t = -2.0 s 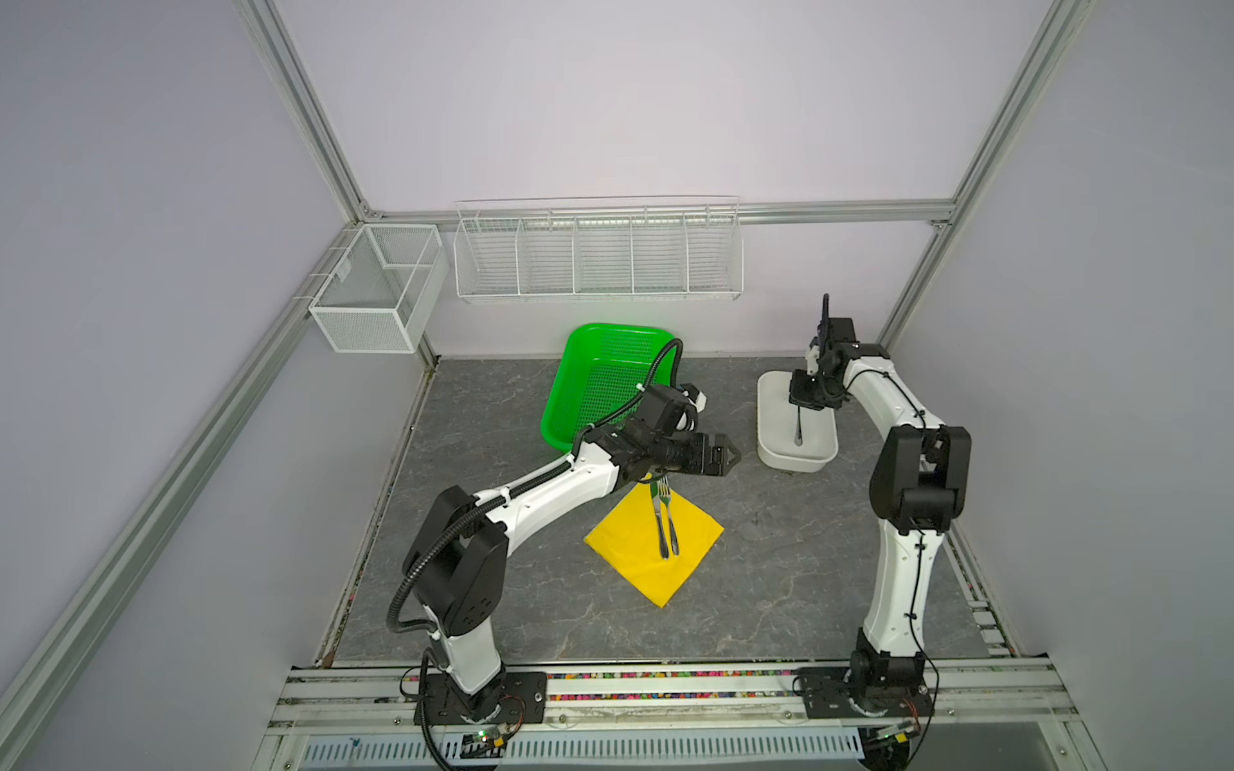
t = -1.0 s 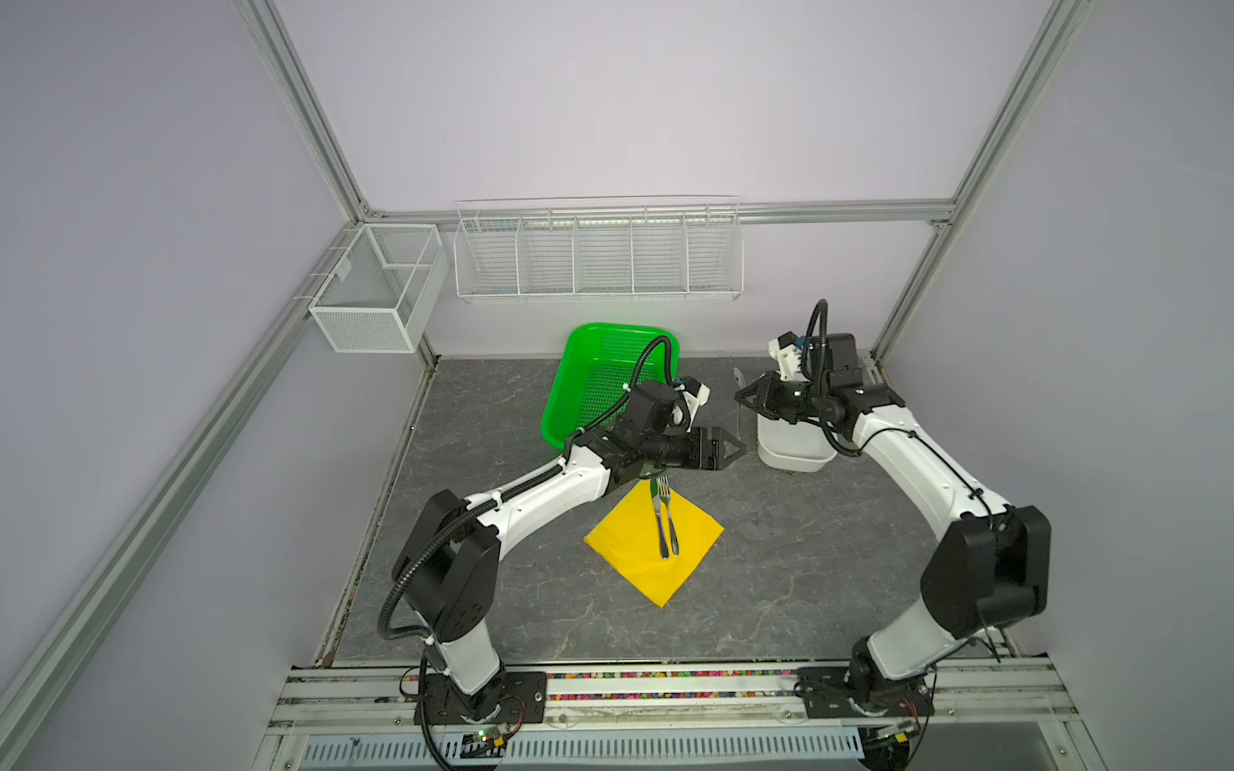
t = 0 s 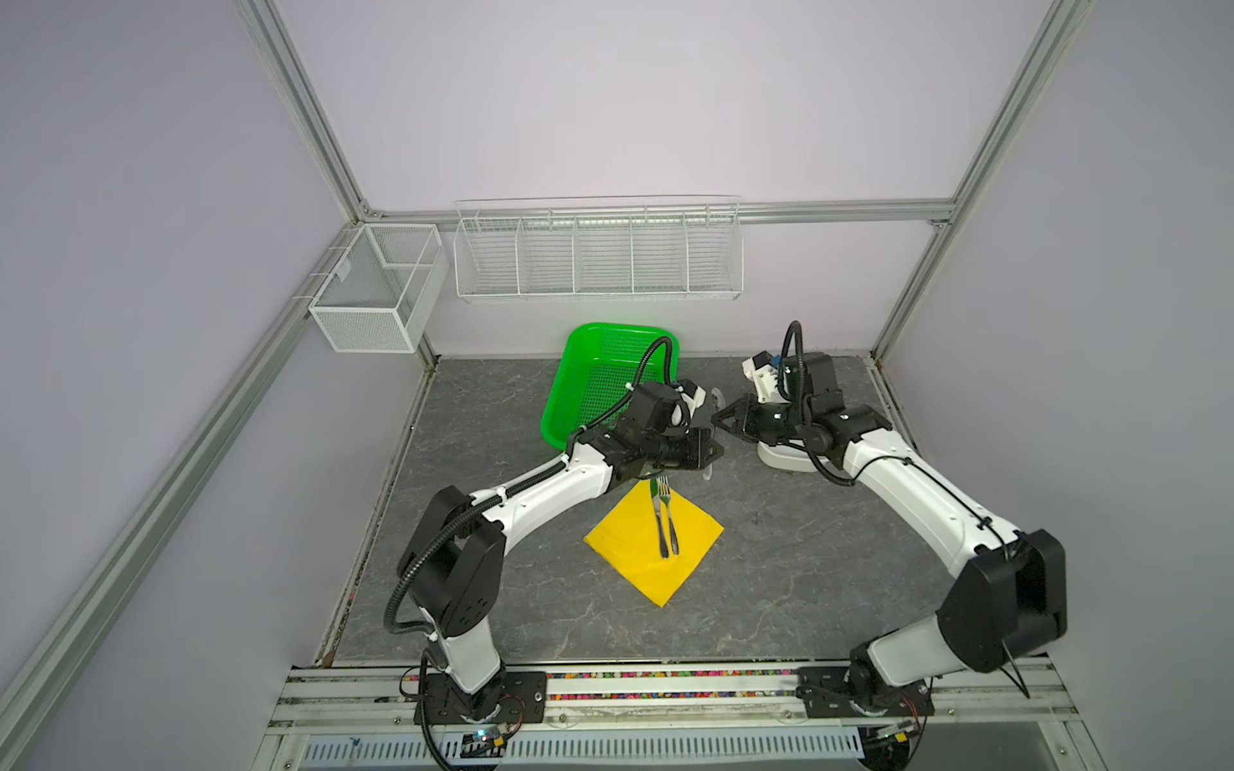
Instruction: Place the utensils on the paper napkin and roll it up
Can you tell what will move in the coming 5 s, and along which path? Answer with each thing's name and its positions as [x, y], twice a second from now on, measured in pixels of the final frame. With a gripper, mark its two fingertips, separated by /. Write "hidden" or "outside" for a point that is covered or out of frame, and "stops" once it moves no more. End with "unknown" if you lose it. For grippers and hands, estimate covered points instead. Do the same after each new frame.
metal spoon: [713, 432] [694, 436] [690, 436] [692, 433] [691, 431] [679, 430] [670, 450] [654, 490] [648, 515] stops
robot's left gripper: [722, 452]/[724, 452] [699, 461]/[701, 461] [695, 462]/[698, 462] [691, 462]/[699, 464] [675, 467]/[696, 467] [684, 453]/[693, 453] [686, 451]/[687, 452] [658, 515]/[660, 514] [656, 529]/[658, 529] stops
robot's right gripper: [712, 420]/[713, 421] [698, 428]/[709, 433] [689, 427]/[701, 432] [688, 430]/[690, 431] [686, 421]/[687, 422] [673, 425]/[674, 426] [670, 426]/[674, 429] [691, 438]/[704, 443] [692, 456]/[706, 461] stops

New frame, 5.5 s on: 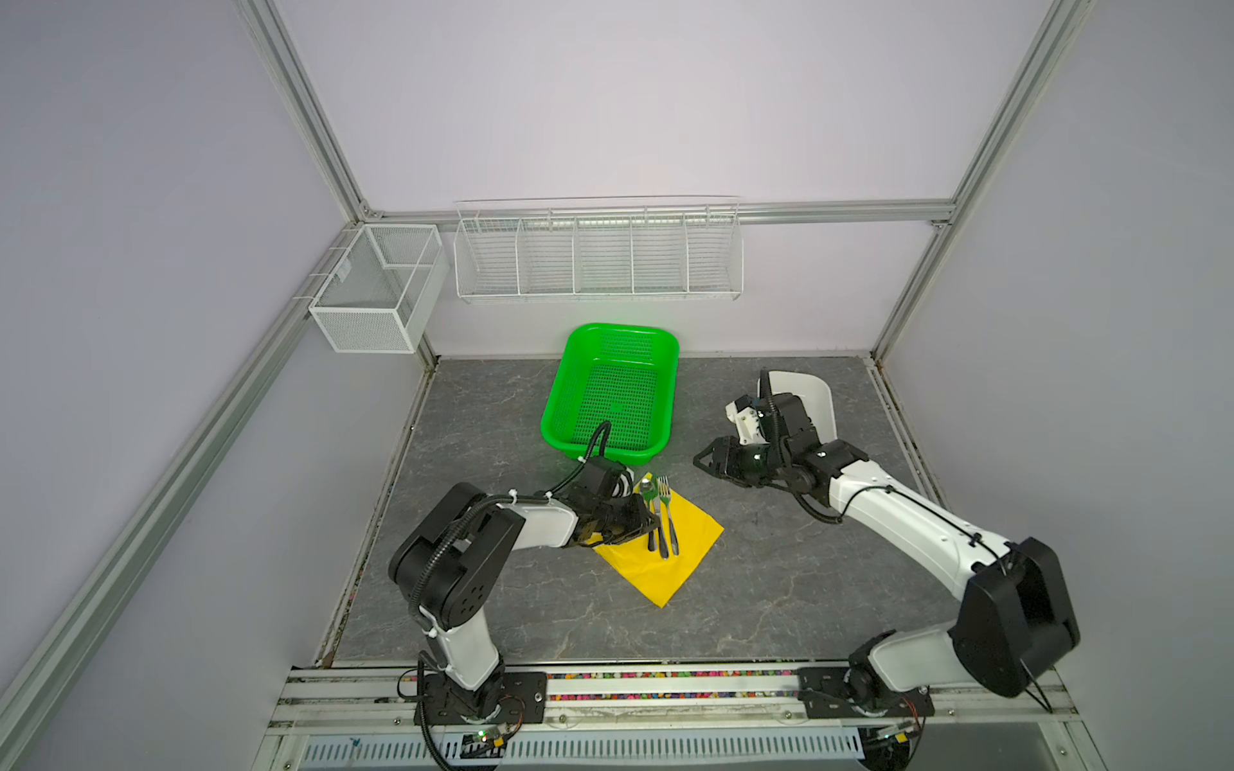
robot's left gripper: [653, 526]/[659, 524] [647, 525]/[653, 522] [642, 519]/[655, 514] [646, 512]/[657, 510] [648, 515]/[657, 513] [651, 514]/[657, 513] [650, 514]/[655, 514] [646, 509]/[655, 507] [625, 508]/[635, 507] [608, 527]/[620, 525] [594, 526]/[609, 525]
robot's right gripper: [694, 461]/[709, 467] [694, 462]/[709, 467] [692, 463]/[707, 468] [695, 465]/[710, 470] [696, 466]/[712, 471] [696, 466]/[712, 471] [696, 466]/[712, 471] [696, 466]/[712, 471] [693, 508]/[711, 513] [658, 573]/[675, 581] [652, 595]/[671, 605]

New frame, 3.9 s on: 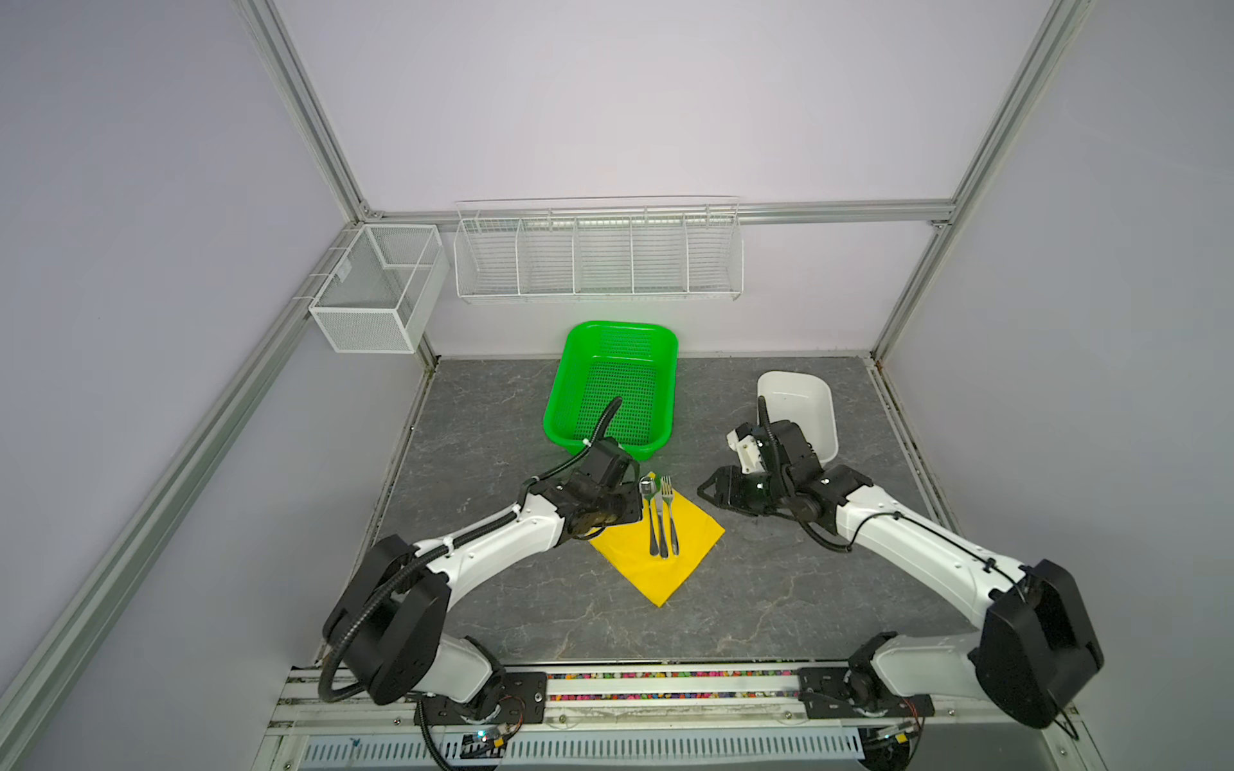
robot's left gripper: [630, 505]/[640, 503] [610, 527]/[621, 526] [596, 527]/[611, 525] [592, 525]/[610, 524] [602, 528]/[625, 529] [617, 542]/[640, 545] [624, 544]/[650, 549] [626, 544]/[652, 551] [636, 543]/[648, 546] stops
robot's right gripper: [698, 492]/[714, 497] [666, 568]/[683, 575] [652, 593]/[670, 602] [644, 582]/[661, 593] [643, 555]/[659, 568] [650, 544]/[668, 557] [654, 539]/[672, 551] [654, 537]/[669, 546] [655, 539]/[671, 549] [667, 545]/[677, 550] [664, 547]/[673, 550]

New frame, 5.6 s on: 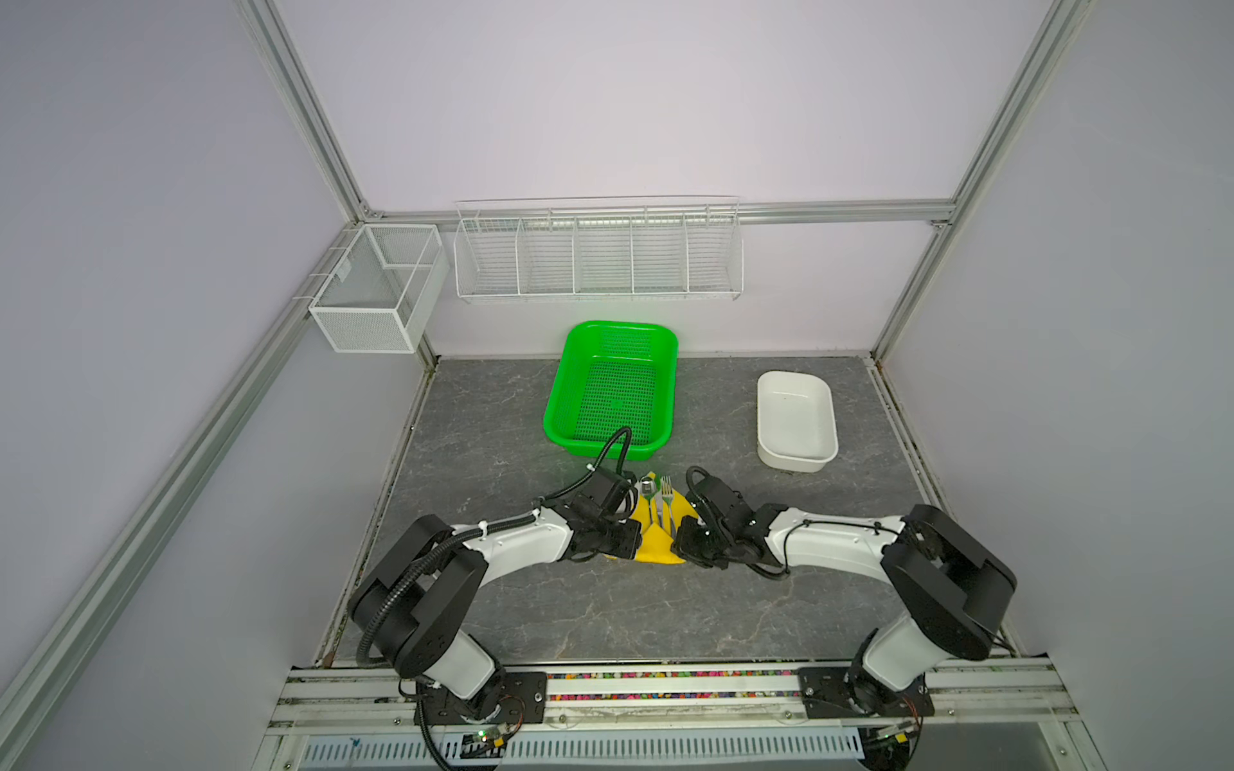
robot's left gripper: [632, 540]/[641, 542] [625, 538]/[644, 543] [626, 548]/[637, 552] [624, 553]/[634, 556] [622, 536]/[637, 540] [654, 541]/[662, 542] [659, 551]/[665, 552] stops
robot's right gripper: [672, 547]/[680, 551] [671, 546]/[680, 550] [671, 547]/[680, 550] [671, 547]/[681, 551] [671, 546]/[680, 550] [671, 547]/[680, 550] [671, 546]/[680, 550] [692, 538]/[706, 545] [699, 542]/[713, 551] [692, 529]/[707, 541] [686, 518]/[699, 530]

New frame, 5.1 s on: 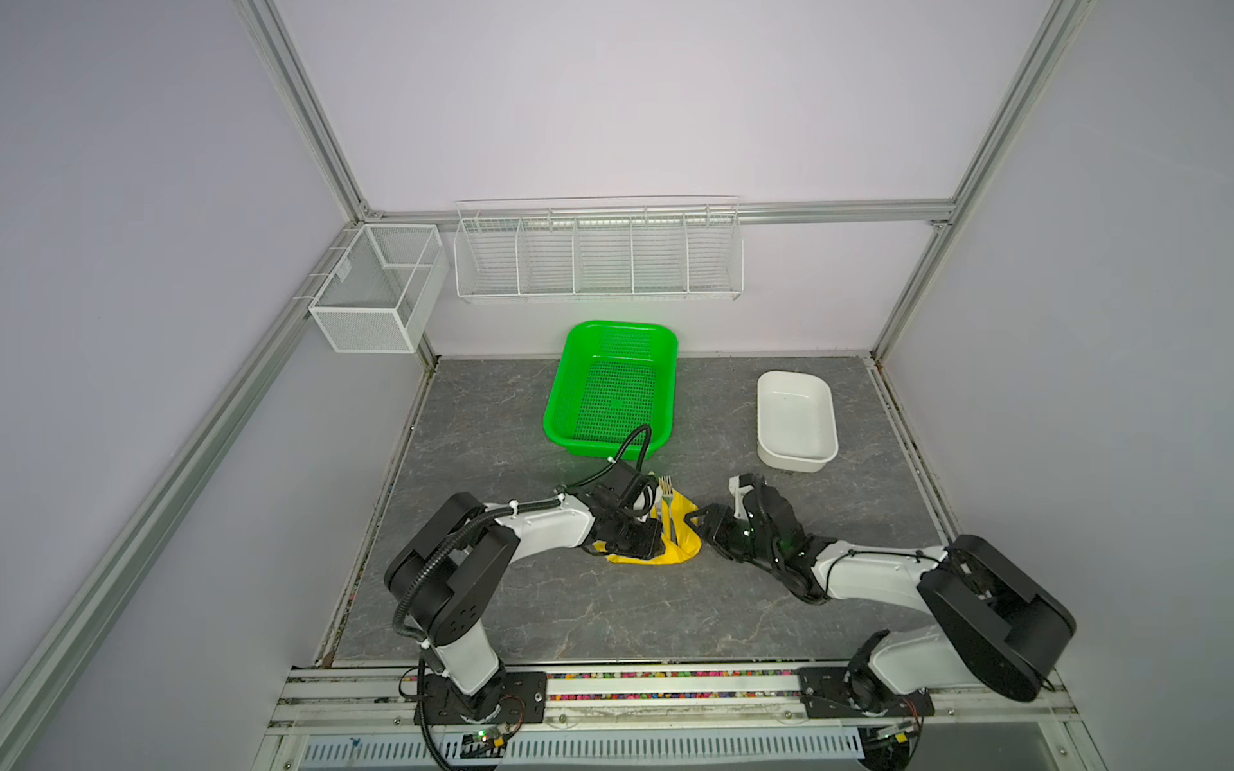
robot's right gripper: [685, 518]/[698, 529] [679, 528]/[694, 540] [670, 525]/[686, 537] [677, 536]/[691, 546] [680, 545]/[696, 552] stops

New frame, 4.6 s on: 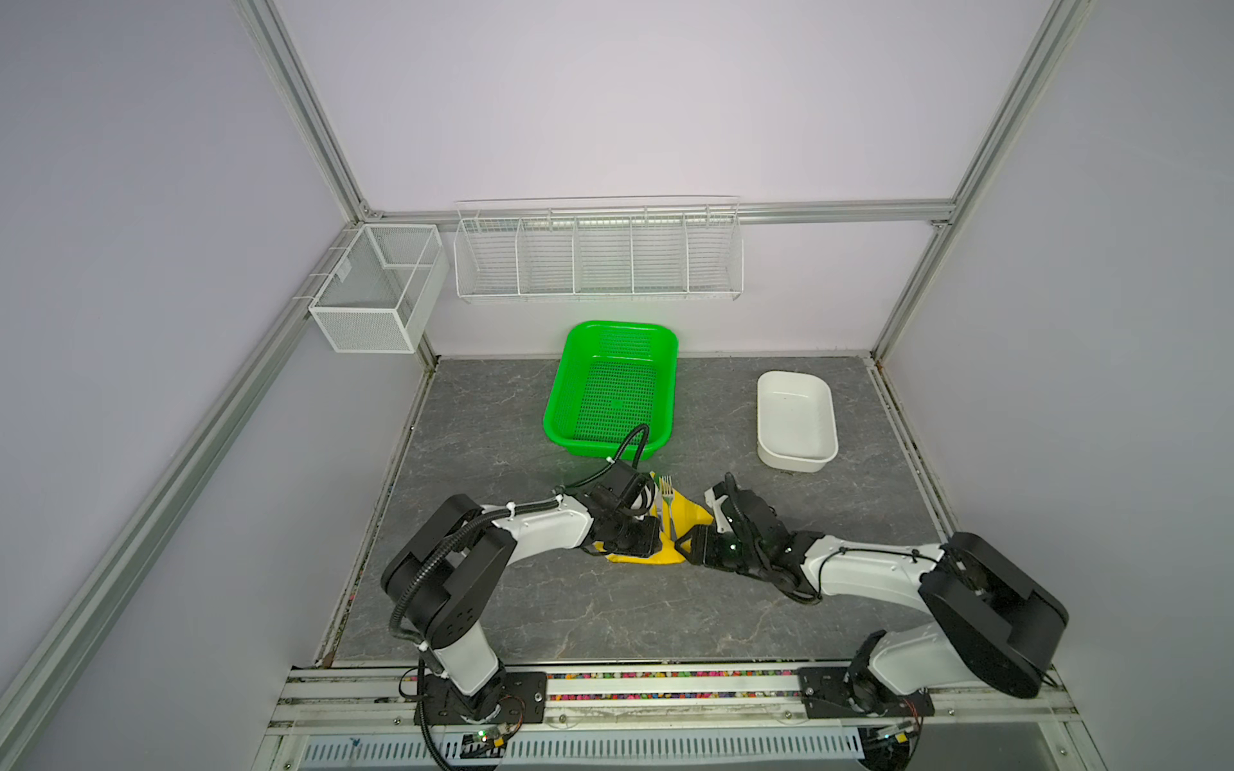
robot's left gripper: [656, 548]/[661, 548] [656, 548]/[661, 548] [656, 548]/[661, 548] [656, 548]/[661, 549] [657, 549]/[662, 549] [657, 548]/[662, 548] [656, 547]/[661, 547] [656, 546]/[661, 546] [653, 544]/[658, 544] [648, 540]/[653, 540] [633, 529]/[650, 525]
robot's right gripper: [675, 545]/[694, 550] [674, 547]/[694, 550] [673, 547]/[689, 546] [674, 554]/[692, 551] [677, 549]/[688, 548] [673, 546]/[679, 545] [669, 544]/[685, 542] [663, 533]/[677, 533] [658, 540]/[670, 540] stops

